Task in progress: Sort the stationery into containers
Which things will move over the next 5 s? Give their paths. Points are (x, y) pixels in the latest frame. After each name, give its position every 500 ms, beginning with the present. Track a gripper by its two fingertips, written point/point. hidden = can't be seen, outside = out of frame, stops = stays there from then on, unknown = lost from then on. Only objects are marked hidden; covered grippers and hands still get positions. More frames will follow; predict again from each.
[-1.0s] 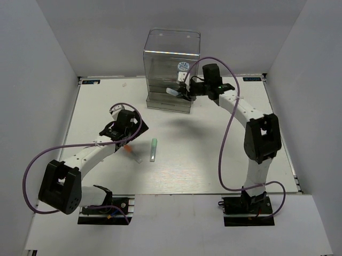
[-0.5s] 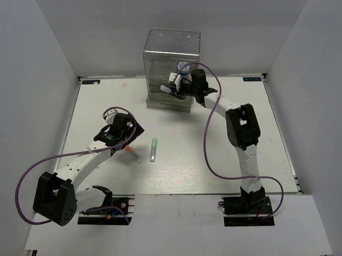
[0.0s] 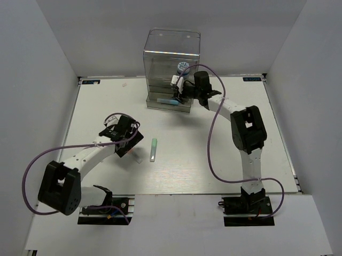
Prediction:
orange highlighter: (133, 154) (133, 153) (139, 147) (156, 116) (168, 99) (172, 103) stops
green highlighter: (153, 150) (153, 150) (153, 150) (153, 150) (153, 150) (153, 150) (153, 150) (153, 150) (153, 150) (154, 150) (165, 156)
robot's left gripper: (126, 151)/(139, 139) (130, 153)/(141, 144) (135, 150)/(138, 148) (152, 115)/(155, 112) (166, 96)/(167, 93) (168, 102)/(170, 90) (164, 106)/(169, 93) (129, 131)/(140, 119) (113, 150)/(123, 136) (111, 154)/(122, 139) (111, 155)/(121, 141)
robot's right gripper: (172, 98)/(174, 91) (189, 110)/(191, 103) (196, 119)/(203, 107) (201, 124)/(209, 112) (208, 122)/(208, 122) (205, 126)/(209, 121) (201, 140)/(198, 123) (170, 137)/(166, 132) (159, 150)/(152, 145) (156, 151)/(149, 148) (169, 158)/(165, 157)

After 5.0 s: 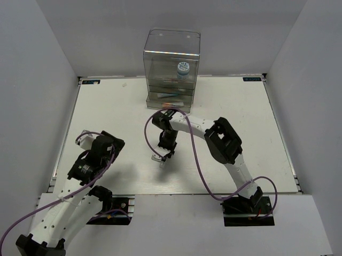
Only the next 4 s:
orange highlighter: (173, 105) (173, 105) (173, 105) (173, 105) (173, 105) (173, 106) (173, 100) (174, 96) (175, 95)
green highlighter: (165, 157) (167, 133) (171, 105) (173, 96) (172, 97) (172, 98) hidden hidden hidden
clear plastic drawer: (170, 101) (170, 101) (170, 101) (170, 101) (170, 101) (170, 101) (171, 95) (171, 92) (172, 90)
robot's left gripper: (111, 155)/(121, 141) (114, 154)/(123, 140) (118, 151)/(127, 137) (119, 151)/(129, 137) (120, 151)/(130, 137) stops
robot's right gripper: (168, 158)/(164, 156) (173, 152)/(171, 148) (171, 101)/(172, 97) (173, 98)/(173, 94) (172, 101)/(172, 100) (171, 109)/(171, 109) (174, 104)/(174, 104) (177, 98)/(177, 98) (183, 98)/(183, 98)

